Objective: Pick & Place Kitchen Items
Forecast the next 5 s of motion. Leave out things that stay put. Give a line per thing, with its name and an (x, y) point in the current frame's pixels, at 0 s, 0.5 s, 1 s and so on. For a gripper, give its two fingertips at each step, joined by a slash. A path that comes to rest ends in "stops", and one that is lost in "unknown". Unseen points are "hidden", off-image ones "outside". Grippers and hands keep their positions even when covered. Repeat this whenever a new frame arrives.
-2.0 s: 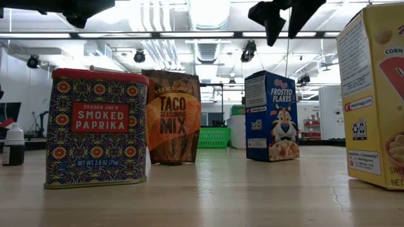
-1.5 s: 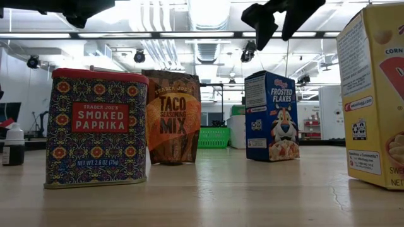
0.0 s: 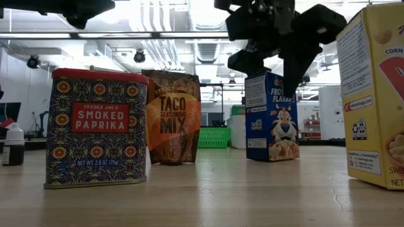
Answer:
blue Frosted Flakes cereal box: (272, 116) (272, 116) (274, 116) (276, 116) (276, 116) (277, 115) (276, 111) (278, 111) (277, 108) (271, 98) (265, 88)
robot's right gripper: (288, 95)/(261, 100) (284, 101)/(261, 105) (287, 104)/(260, 110) (290, 111)/(266, 115) (287, 111)/(267, 115) (286, 110)/(268, 114) (285, 106)/(268, 110) (285, 107)/(269, 110) (286, 105)/(271, 108) (278, 83)/(267, 87) (266, 78)/(259, 79)

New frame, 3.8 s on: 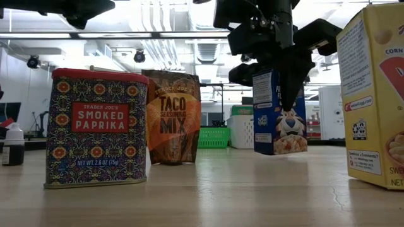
blue Frosted Flakes cereal box: (280, 112) (274, 102) (268, 92) (262, 83) (257, 92) (252, 102) (252, 115) (248, 124) (246, 124) stops
robot's right gripper: (286, 107)/(272, 111) (281, 94)/(270, 97) (269, 76)/(261, 78) (262, 83)/(257, 83) (255, 84)/(251, 84) (250, 102)/(246, 101) (248, 115)/(245, 114) (244, 123)/(241, 122) (244, 120)/(240, 119) (244, 119)/(239, 118) (242, 101)/(239, 100)

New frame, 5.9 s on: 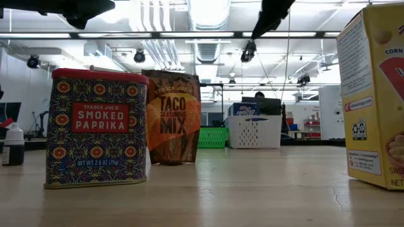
robot's right gripper: (253, 36)/(252, 38) (300, 25)/(299, 28) (354, 10)/(354, 13) outside outside outside outside outside outside outside outside

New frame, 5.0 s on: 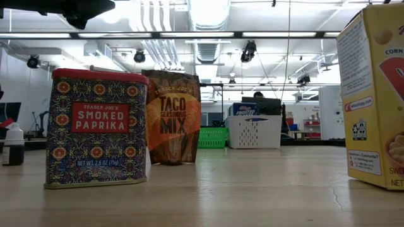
red cereal box: hidden hidden hidden hidden hidden hidden hidden (362, 98) (339, 87) (303, 74) (279, 75)
robot's right gripper: outside outside outside outside outside outside outside (387, 97)/(395, 101) (334, 81)/(343, 86) (293, 69)/(301, 74) (271, 73)/(279, 77)

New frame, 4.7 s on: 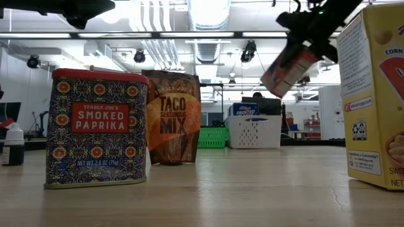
red cereal box: (289, 70) (275, 82) (272, 91) (271, 99) (268, 108) (265, 115) (265, 116) (264, 117) (264, 119) (264, 123) (265, 125)
robot's right gripper: (280, 66)/(289, 71) (268, 83)/(277, 86) (265, 87)/(272, 89) (263, 97)/(272, 99) (258, 109)/(268, 111) (255, 115)/(264, 117) (256, 117)/(264, 119) (255, 116)/(263, 118) (252, 117)/(263, 119) (251, 116)/(262, 119) (247, 105)/(257, 108)

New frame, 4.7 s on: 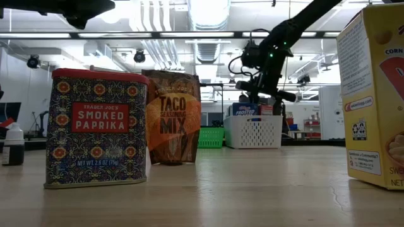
robot's right gripper: (251, 116)/(262, 118) (251, 103)/(261, 105) (253, 114)/(263, 116) (252, 114)/(263, 116) (252, 113)/(262, 115) (251, 113)/(263, 115) (251, 110)/(262, 112) (251, 99)/(262, 102) (256, 62)/(263, 66) (268, 37)/(274, 43) (268, 18)/(272, 26)

